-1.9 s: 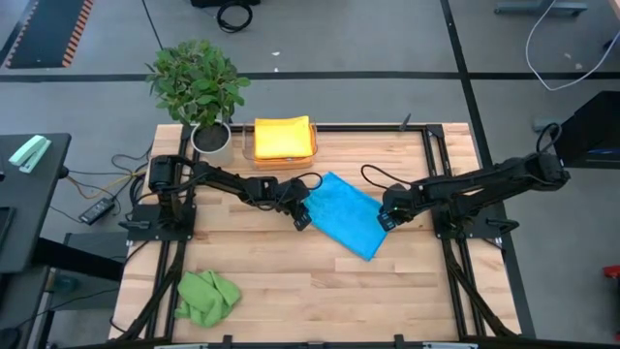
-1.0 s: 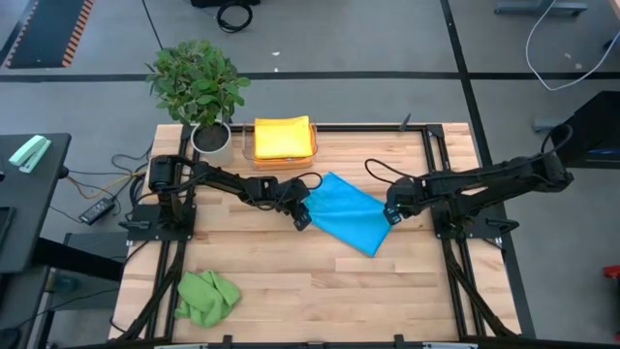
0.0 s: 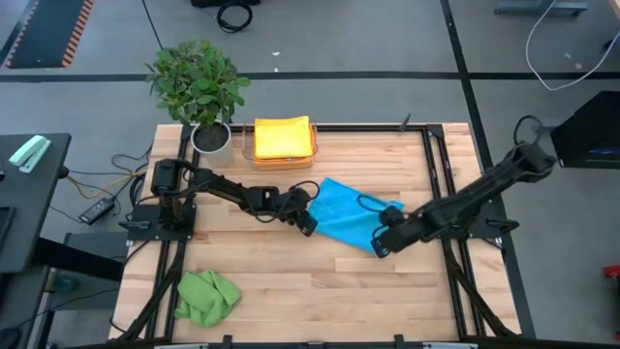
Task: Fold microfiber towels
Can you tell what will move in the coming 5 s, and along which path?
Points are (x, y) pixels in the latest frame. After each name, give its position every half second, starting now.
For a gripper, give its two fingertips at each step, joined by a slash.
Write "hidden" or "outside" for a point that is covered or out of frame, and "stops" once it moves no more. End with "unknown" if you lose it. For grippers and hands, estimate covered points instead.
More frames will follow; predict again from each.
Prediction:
blue microfiber towel: (353, 216) (353, 217) (353, 218) (353, 220) (353, 221) (353, 220) (352, 223) (352, 228) (344, 240) (335, 251) (335, 249)
robot's left gripper: (312, 223)/(312, 223) (311, 222)/(312, 222) (320, 217)/(321, 218) (336, 199)/(336, 199) (333, 196)/(333, 196) (329, 231)/(329, 231) (315, 237)/(315, 238) (315, 224)/(315, 225) (307, 259)/(307, 260) (316, 237)/(316, 238) (294, 245)/(294, 246)
robot's right gripper: (379, 241)/(381, 240) (385, 259)/(385, 259) (384, 257)/(384, 257) (379, 258)/(379, 258) (382, 262)/(382, 261) (391, 229)/(391, 229) (386, 229)/(386, 229) (384, 254)/(384, 254) (393, 252)/(393, 251) (370, 257)/(370, 257) (379, 266)/(379, 266)

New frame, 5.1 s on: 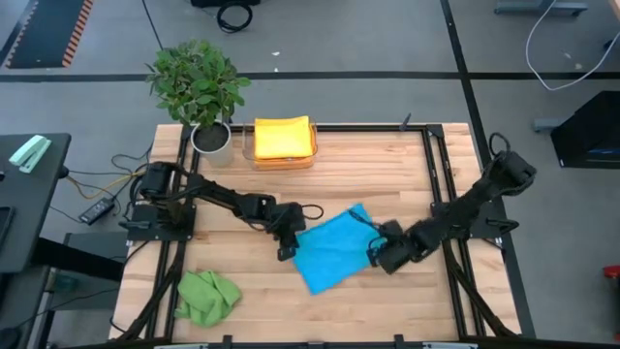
robot's left gripper: (294, 249)/(294, 249) (304, 254)/(304, 255) (307, 259)/(307, 259) (322, 265)/(322, 265) (300, 254)/(300, 255) (290, 281)/(290, 282) (281, 304)/(281, 304) (280, 282)/(269, 287) (291, 276)/(281, 278) (291, 286)/(281, 287) (291, 285)/(281, 287)
robot's right gripper: (383, 253)/(383, 253) (381, 212)/(381, 212) (380, 210)/(380, 209) (357, 267)/(357, 267) (333, 291)/(333, 290) (343, 308)/(344, 308) (355, 331)/(355, 330) (344, 315)/(344, 310) (339, 303)/(338, 292) (342, 308)/(339, 298) (348, 315)/(342, 304)

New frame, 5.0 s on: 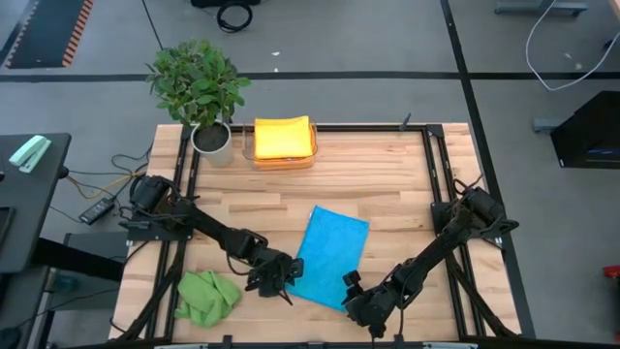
blue microfiber towel: (328, 258) (331, 262) (324, 266) (323, 267) (323, 267) (323, 269) (324, 269) (328, 255) (327, 247) (326, 238) (325, 232)
robot's left gripper: (291, 285)/(281, 287) (287, 287)/(283, 288) (286, 291)/(286, 291) (285, 294)/(285, 294) (285, 293)/(285, 294) (285, 293)/(285, 293) (288, 292)/(288, 292) (301, 261)/(301, 261) (305, 236)/(305, 236) (305, 223)/(305, 223) (305, 213)/(305, 213)
robot's right gripper: (348, 315)/(342, 304) (347, 315)/(344, 308) (348, 311)/(348, 308) (344, 321)/(344, 317) (340, 328)/(337, 313) (337, 325)/(335, 316) (338, 322)/(338, 321) (362, 268)/(362, 268) (358, 239)/(358, 239) (355, 228)/(355, 228) (356, 224)/(362, 220)

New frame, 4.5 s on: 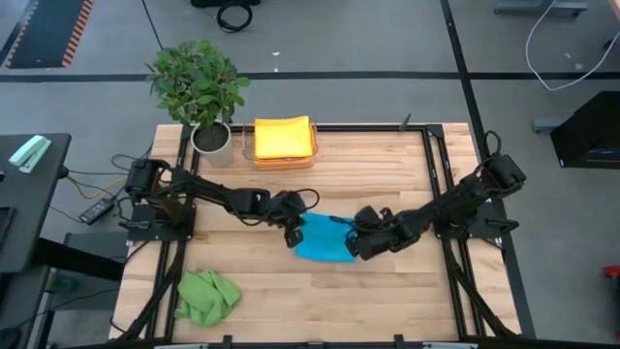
blue microfiber towel: (326, 238) (325, 232) (324, 226) (325, 224) (325, 224) (325, 223) (328, 219) stops
robot's left gripper: (305, 223)/(305, 223) (305, 213)/(305, 213) (305, 205)/(305, 205) (303, 194)/(306, 198) (315, 220)/(315, 223) (318, 207)/(318, 207) (326, 188)/(327, 189) (323, 215)/(323, 216) (328, 208)/(328, 209) (325, 198)/(326, 199) (327, 189)/(327, 190)
robot's right gripper: (355, 228)/(355, 228) (356, 224)/(362, 220) (349, 225)/(351, 225) (353, 219)/(353, 219) (352, 219)/(352, 219) (353, 221)/(353, 221) (362, 213)/(362, 213) (346, 232)/(346, 232) (342, 240)/(342, 240) (349, 247)/(349, 247) (347, 242)/(347, 242)

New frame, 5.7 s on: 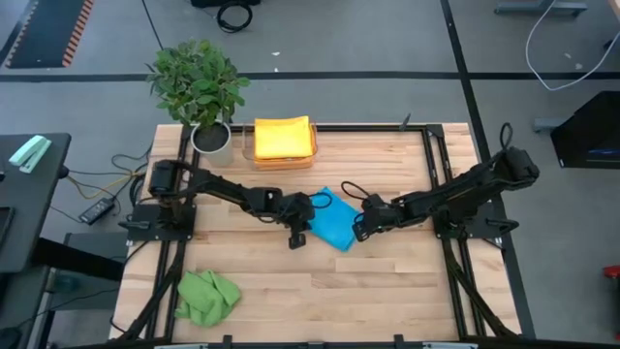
blue microfiber towel: (332, 219) (336, 222) (338, 224) (338, 224) (338, 224) (338, 224) (336, 224) (329, 225) (292, 181) (284, 155) (284, 144)
robot's left gripper: (311, 228)/(311, 229) (318, 251)/(318, 252) (310, 257)/(310, 259) (312, 241)/(306, 248) (316, 233)/(305, 242) (314, 235)/(306, 241) (312, 235)/(310, 239) (307, 235)/(307, 235) (269, 180)/(269, 180) (256, 143)/(256, 143) (259, 127)/(260, 127)
robot's right gripper: (361, 225)/(361, 225) (365, 217)/(365, 217) (361, 220)/(361, 219) (369, 244)/(364, 234) (371, 245)/(362, 232) (367, 244)/(360, 232) (364, 241)/(364, 240) (352, 228)/(352, 227) (321, 177)/(322, 177) (310, 140)/(310, 140) (311, 121)/(311, 121)

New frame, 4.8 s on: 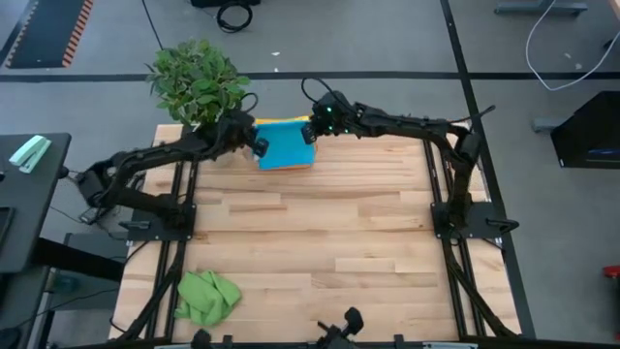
green microfiber towel: (206, 298) (206, 298) (206, 298) (206, 298) (206, 298) (206, 298) (236, 297) (347, 279) (316, 267) (300, 268) (296, 274)
robot's left gripper: (256, 128)/(257, 129) (256, 126)/(257, 127) (252, 120)/(260, 126) (269, 150)/(274, 159) (222, 255)/(220, 267) (228, 286)/(223, 296) (254, 295)/(254, 296) (314, 262)/(314, 263) (321, 270)/(321, 271) (308, 297)/(308, 298) (296, 304)/(296, 305)
robot's right gripper: (310, 125)/(310, 125) (308, 125)/(308, 125) (310, 118)/(315, 115) (325, 118)/(333, 112) (334, 204)/(339, 194) (330, 271)/(336, 261) (334, 286)/(340, 275) (371, 275)/(375, 263) (376, 266)/(376, 256) (344, 250)/(344, 240) (329, 262)/(327, 251)

